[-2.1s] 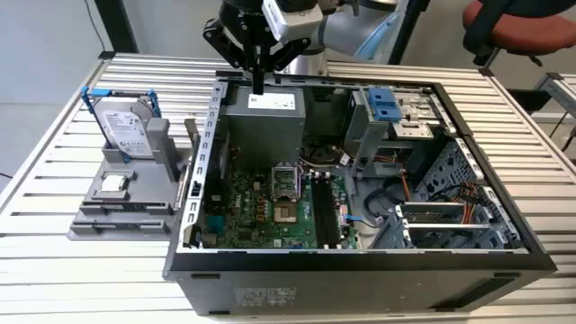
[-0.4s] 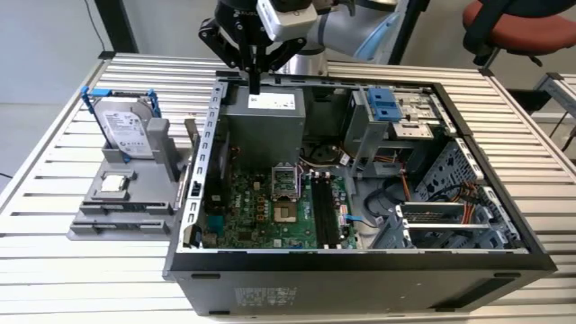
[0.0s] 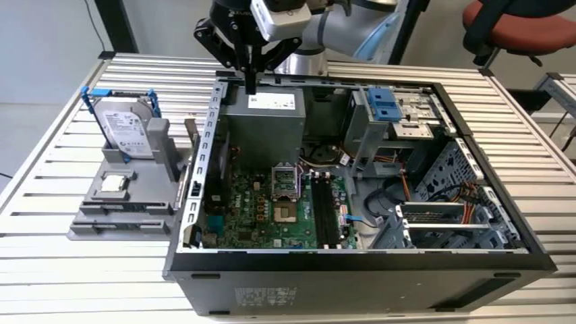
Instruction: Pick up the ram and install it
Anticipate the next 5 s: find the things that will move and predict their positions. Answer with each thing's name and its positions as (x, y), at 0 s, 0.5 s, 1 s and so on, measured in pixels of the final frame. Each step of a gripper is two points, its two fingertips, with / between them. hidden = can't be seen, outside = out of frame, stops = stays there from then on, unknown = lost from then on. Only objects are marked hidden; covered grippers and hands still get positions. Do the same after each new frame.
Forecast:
gripper: (252, 90)/(252, 90) (248, 90)/(248, 90) (243, 90)/(243, 90) (238, 90)/(238, 90) (232, 90)/(232, 90) (226, 89)/(226, 89) (219, 89)/(219, 89) (213, 89)/(213, 89) (209, 89)/(209, 89) (204, 89)/(204, 89) (197, 88)/(197, 88)

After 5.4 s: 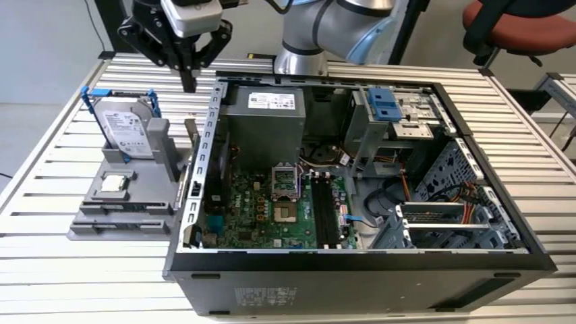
gripper: (191, 88)/(191, 88) (185, 88)/(185, 88) (179, 88)/(179, 88) (174, 88)/(174, 88) (168, 88)/(168, 88) (162, 87)/(162, 87) (156, 87)/(156, 87) (149, 87)/(149, 87) (142, 87)/(142, 87) (135, 86)/(135, 86) (129, 86)/(129, 86)

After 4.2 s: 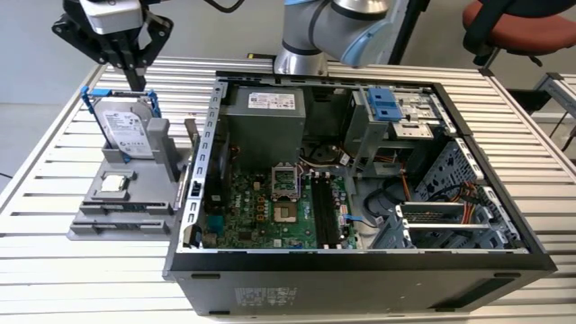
gripper: (139, 87)/(139, 87) (133, 86)/(133, 86) (126, 86)/(126, 86) (119, 86)/(119, 86) (114, 86)/(114, 86) (109, 85)/(109, 85) (104, 85)/(104, 85) (103, 85)/(103, 85) (100, 87)/(100, 87) (98, 91)/(98, 91) (94, 97)/(94, 97)

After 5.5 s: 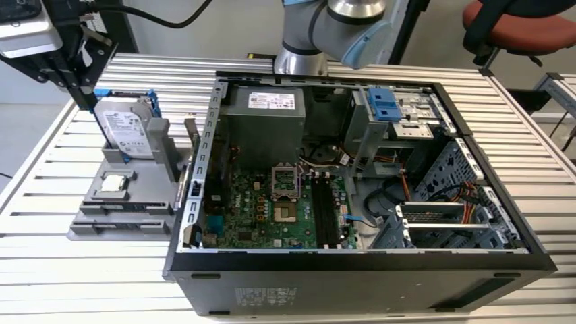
gripper: (90, 103)/(90, 103) (86, 111)/(86, 111) (81, 118)/(81, 118) (76, 124)/(76, 124) (73, 128)/(73, 128) stops

